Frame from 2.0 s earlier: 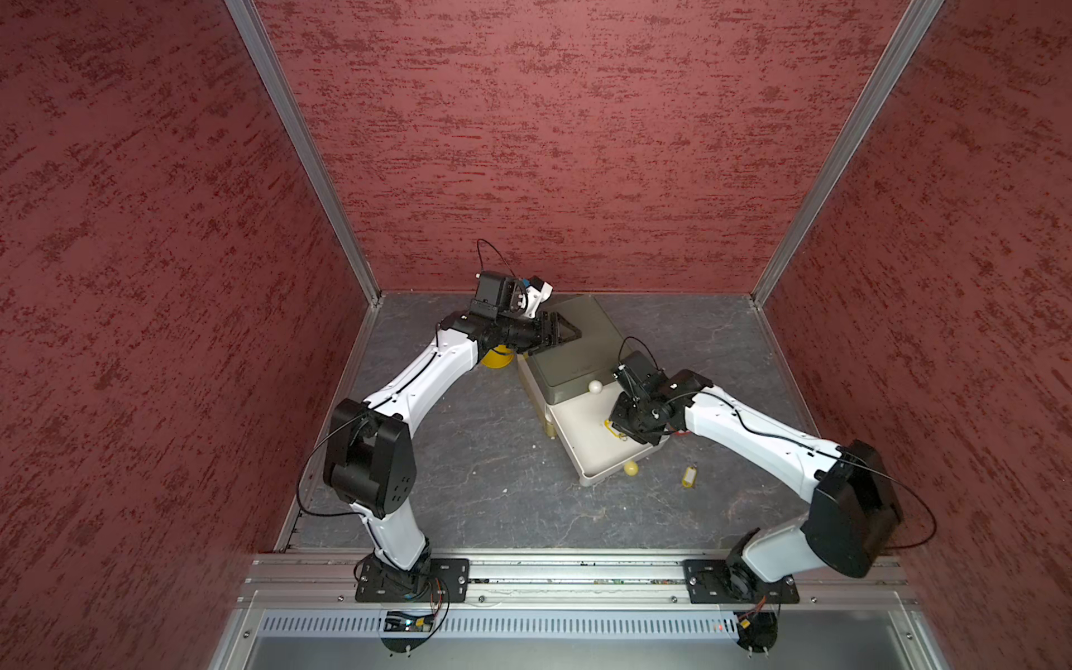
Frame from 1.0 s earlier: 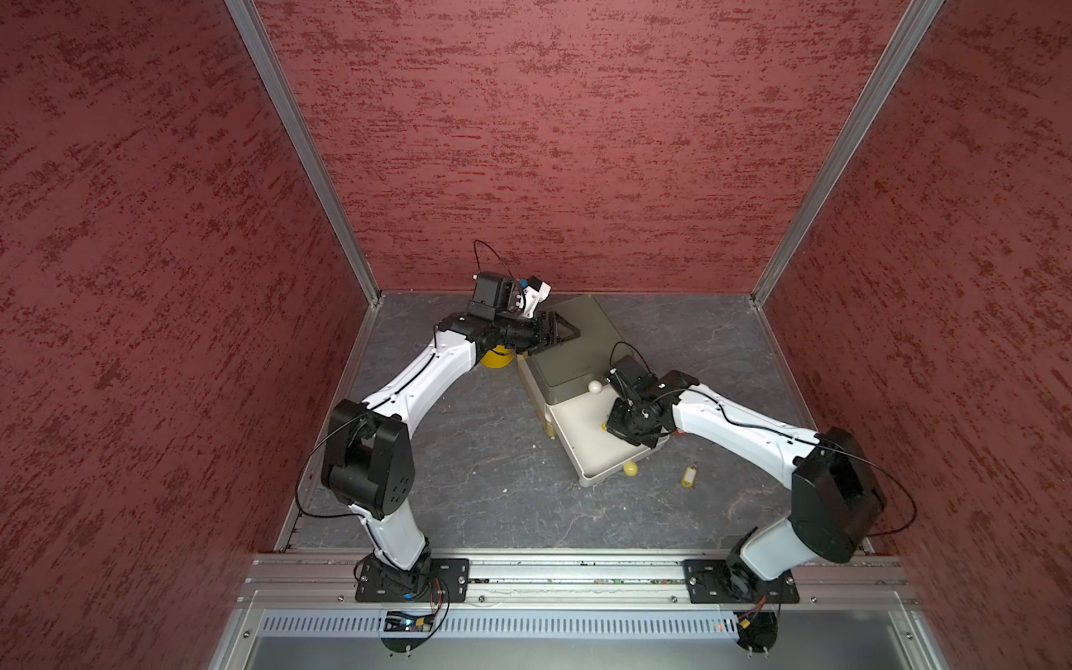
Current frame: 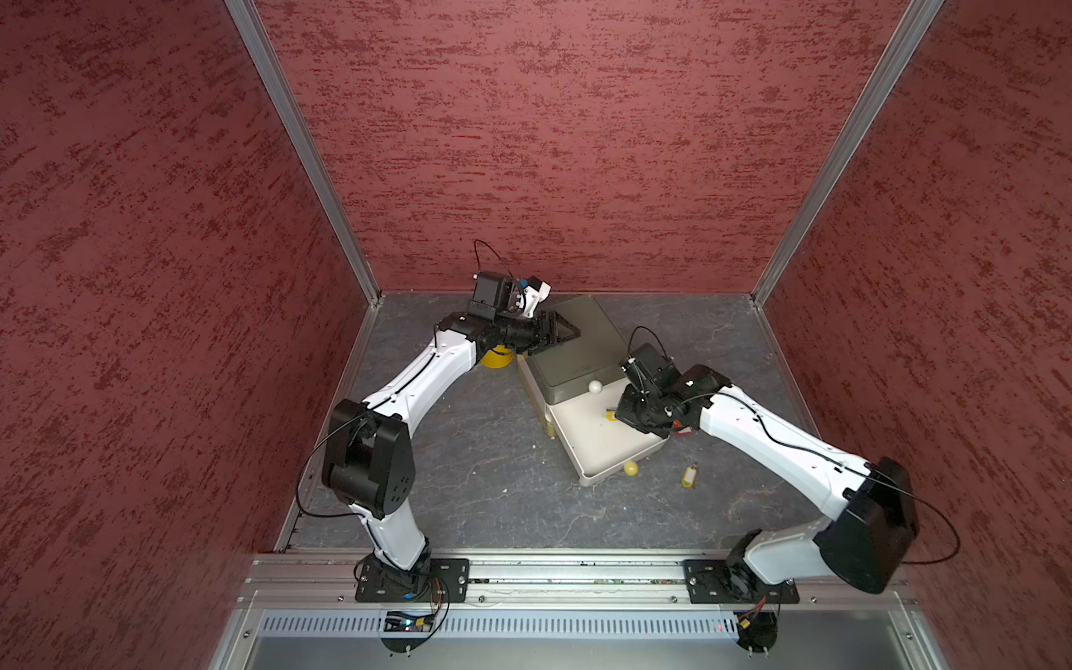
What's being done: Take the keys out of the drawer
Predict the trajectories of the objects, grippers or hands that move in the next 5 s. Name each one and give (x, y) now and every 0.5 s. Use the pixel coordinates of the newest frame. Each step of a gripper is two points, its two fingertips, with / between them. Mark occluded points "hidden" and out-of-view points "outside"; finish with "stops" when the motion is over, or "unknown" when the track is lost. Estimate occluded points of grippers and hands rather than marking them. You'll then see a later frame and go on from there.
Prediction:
key with yellow tag: (616, 417) (621, 410) (633, 405) (654, 411) (679, 422) (702, 433) (706, 440) (708, 451) (707, 460) (705, 465) (705, 468)
robot's right gripper: (628, 418)/(629, 418) (635, 413)/(636, 413) (650, 408)/(650, 408) (677, 406)/(677, 406) (709, 417)/(709, 418) (716, 438)/(717, 439) (720, 445)/(720, 445) (720, 455)/(721, 455) (717, 467)/(718, 467) stops

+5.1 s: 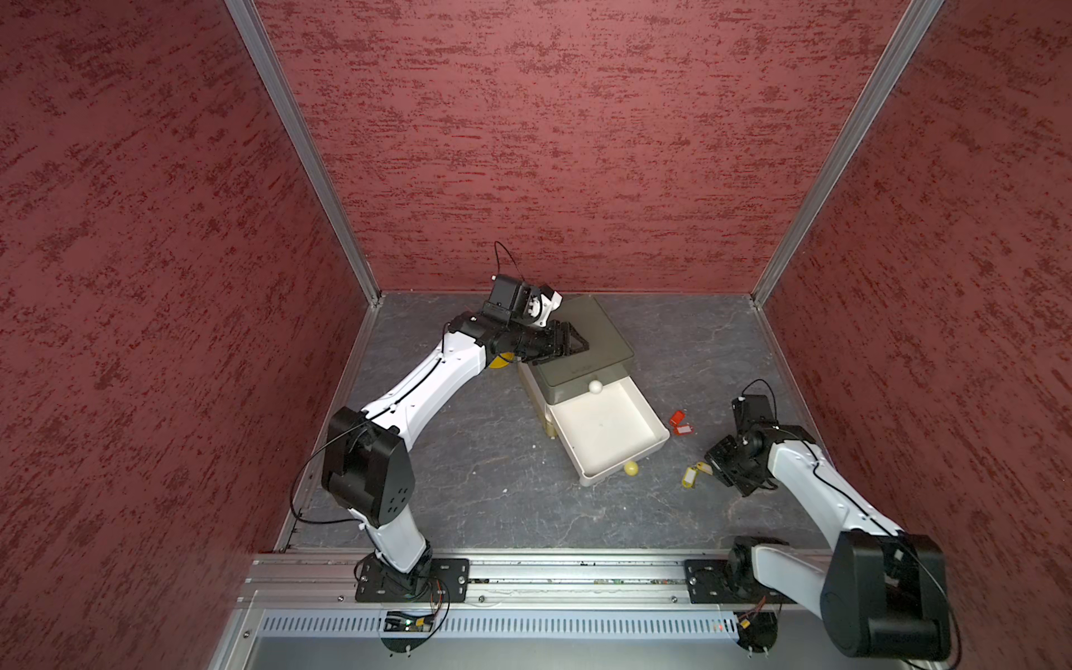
white drawer with yellow knob: (605, 429) (605, 429) (605, 429) (605, 429) (605, 429) (604, 428) (602, 424) (600, 420) (593, 407) (586, 396) (581, 387)
robot's right gripper: (717, 474)/(717, 474) (716, 473)/(720, 478) (710, 466)/(729, 489) (711, 440)/(731, 463) (680, 434)/(695, 456) (643, 476)/(655, 491) (627, 465)/(634, 476) (629, 455)/(637, 467) (621, 434)/(629, 445) (615, 422)/(623, 434) (611, 416)/(619, 428)

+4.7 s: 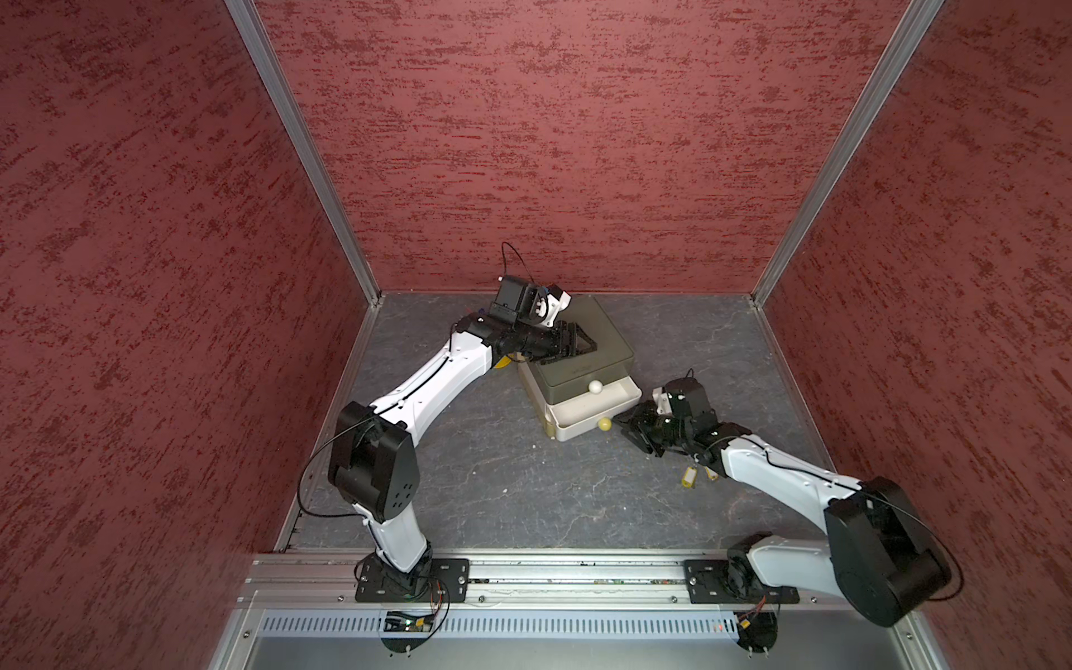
robot's right gripper: (613, 418)/(621, 430) (609, 412)/(616, 424) (607, 409)/(614, 421) (604, 409)/(610, 421) (600, 403)/(607, 416) (597, 408)/(603, 422) (591, 411)/(596, 425) (588, 412)/(591, 423) (589, 416)/(591, 424) (606, 438)/(608, 446) (587, 418)/(592, 430)

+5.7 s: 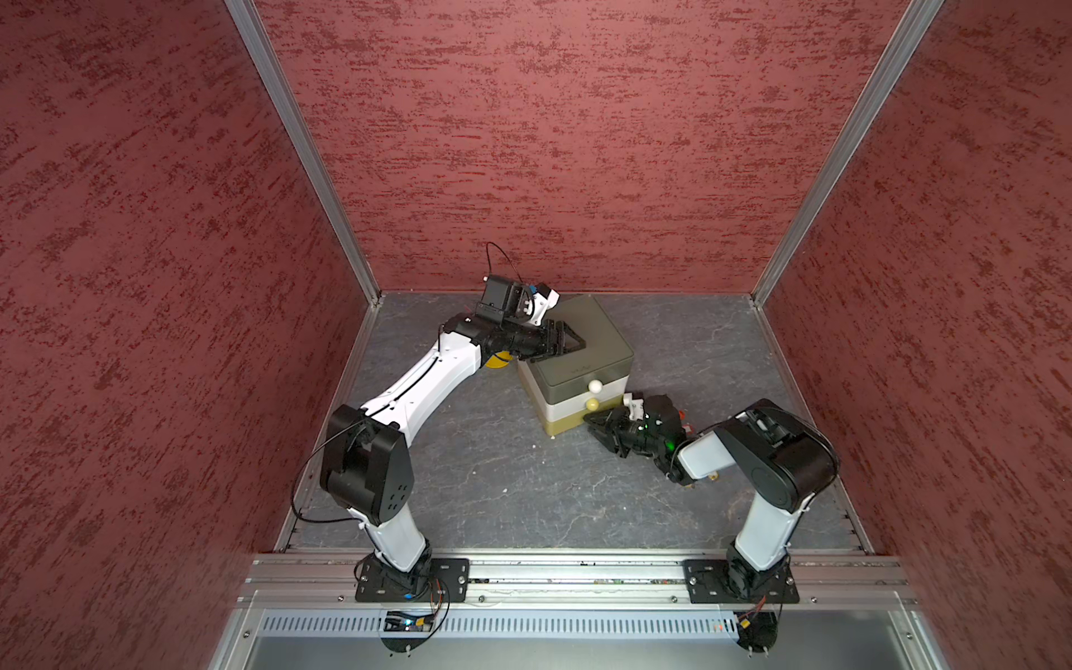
robot's right gripper: (585, 417)/(588, 427) (586, 419)/(588, 426) (598, 438)/(599, 440) (598, 428)/(601, 436) (592, 432)/(597, 441) (588, 426)/(592, 435) (587, 419)/(591, 428) stops

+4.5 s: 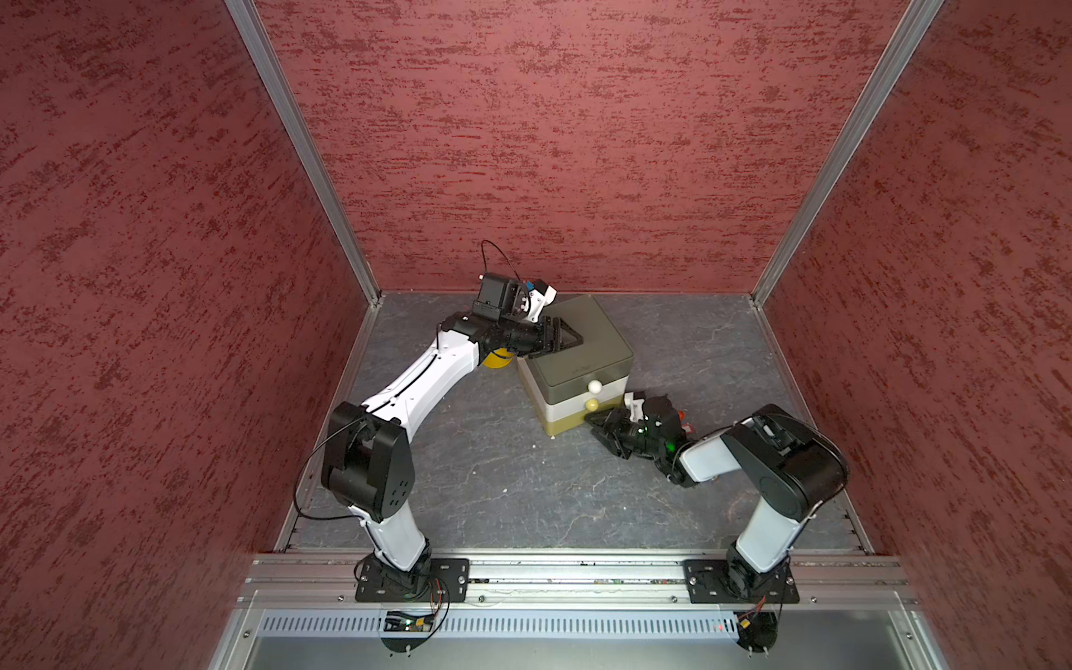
yellow drawer with grey knob: (573, 389) (574, 390) (577, 394) (584, 407) (594, 426) (601, 437) stops
keys with black tag: hidden hidden hidden (583, 404) (590, 415) (598, 423) stops
robot's right gripper: (586, 416)/(592, 429) (586, 415)/(589, 422) (589, 418)/(592, 425) (602, 435)/(605, 442) (617, 456)/(621, 463) (626, 467)/(631, 474) (629, 466)/(640, 478) (617, 436)/(632, 445) (612, 441)/(630, 447) (620, 460)/(639, 464) (612, 447)/(631, 451)

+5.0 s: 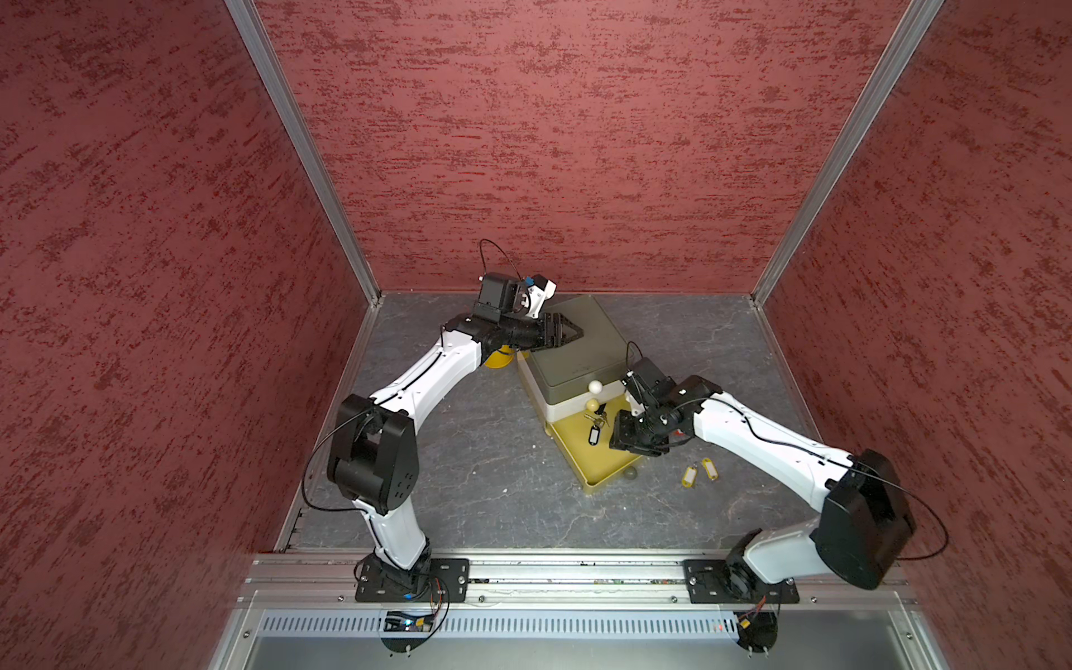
robot's right gripper: (610, 446)/(629, 450) (611, 453)/(629, 457) (609, 455)/(628, 460) (600, 455)/(620, 464) (601, 449)/(622, 459) (605, 431)/(609, 433) (595, 429)/(595, 430) (600, 436)/(600, 436) (609, 447)/(610, 447) (603, 437)/(619, 442) (604, 445)/(620, 449)

